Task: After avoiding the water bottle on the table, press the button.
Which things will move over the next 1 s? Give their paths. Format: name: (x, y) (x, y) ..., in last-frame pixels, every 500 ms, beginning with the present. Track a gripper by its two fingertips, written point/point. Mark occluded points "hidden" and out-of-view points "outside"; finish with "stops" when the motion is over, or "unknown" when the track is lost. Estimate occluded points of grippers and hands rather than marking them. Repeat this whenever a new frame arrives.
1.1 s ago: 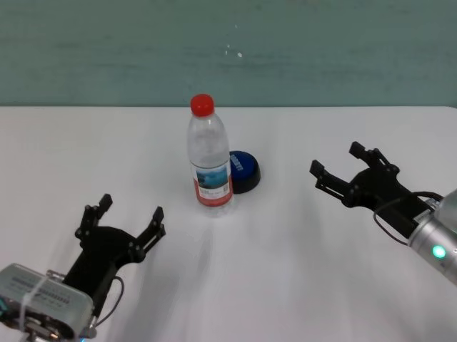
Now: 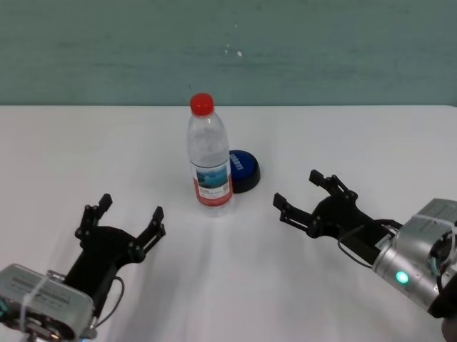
robot's right gripper: (275, 191)/(309, 171) (270, 198)/(303, 177) (269, 199)/(302, 178)

